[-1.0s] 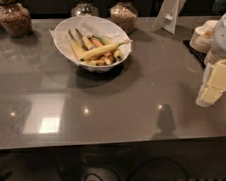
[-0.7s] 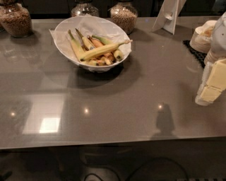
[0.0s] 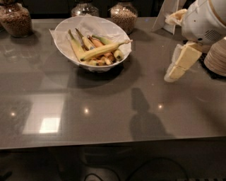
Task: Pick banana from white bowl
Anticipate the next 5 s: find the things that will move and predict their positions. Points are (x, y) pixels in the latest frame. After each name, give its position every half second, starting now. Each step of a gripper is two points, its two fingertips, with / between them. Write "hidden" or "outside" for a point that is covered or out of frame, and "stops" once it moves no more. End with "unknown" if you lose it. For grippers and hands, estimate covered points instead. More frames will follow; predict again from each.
robot gripper with cream fingers: (169, 79)/(167, 20) (145, 59)/(146, 5) (136, 52)/(138, 0) (127, 47)/(123, 2) (120, 43)/(115, 15) (115, 42)/(111, 28) (112, 48)/(108, 32) (108, 50)/(105, 35) (104, 53)/(101, 41) (103, 56)/(100, 45) (103, 53)/(100, 44)

